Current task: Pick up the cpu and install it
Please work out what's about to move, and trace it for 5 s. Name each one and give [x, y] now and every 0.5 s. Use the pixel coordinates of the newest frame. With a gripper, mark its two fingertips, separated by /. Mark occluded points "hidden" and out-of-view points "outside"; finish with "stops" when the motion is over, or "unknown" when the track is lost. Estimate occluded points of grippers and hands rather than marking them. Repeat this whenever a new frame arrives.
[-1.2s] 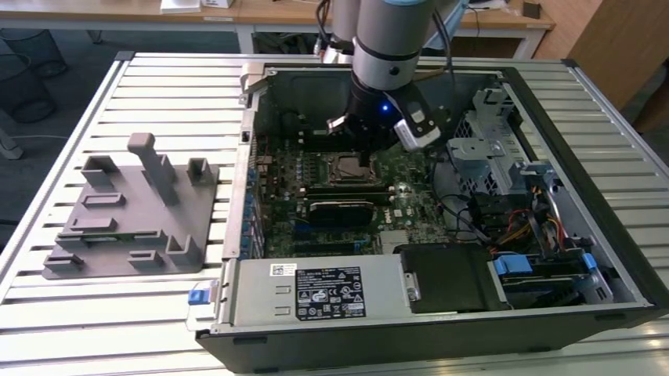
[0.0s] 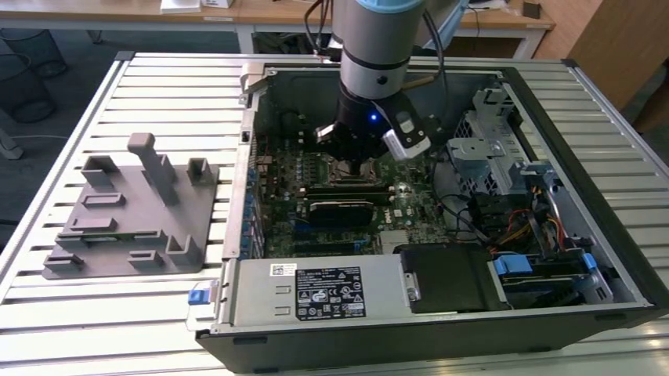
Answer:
gripper: [353, 176]/[352, 176] [347, 178]/[347, 178] [345, 181]/[345, 181] [345, 182]/[345, 182] [343, 182]/[343, 183] [341, 184]/[341, 184] [340, 184]/[340, 184] [339, 186]/[339, 186] [338, 188]/[338, 188] [335, 188]/[335, 188] [332, 189]/[332, 189]

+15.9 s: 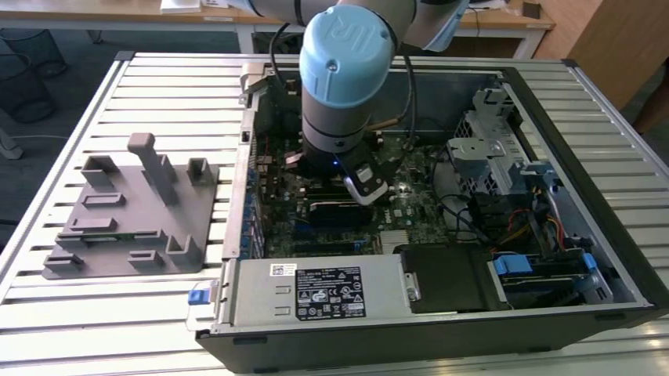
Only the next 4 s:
gripper: [325, 185]/[324, 185] [324, 184]/[324, 184] [324, 184]/[324, 184] [324, 182]/[324, 182] [324, 181]/[324, 181] [325, 180]/[324, 180] [325, 178]/[324, 178] [325, 174]/[324, 174] [325, 170]/[325, 170]

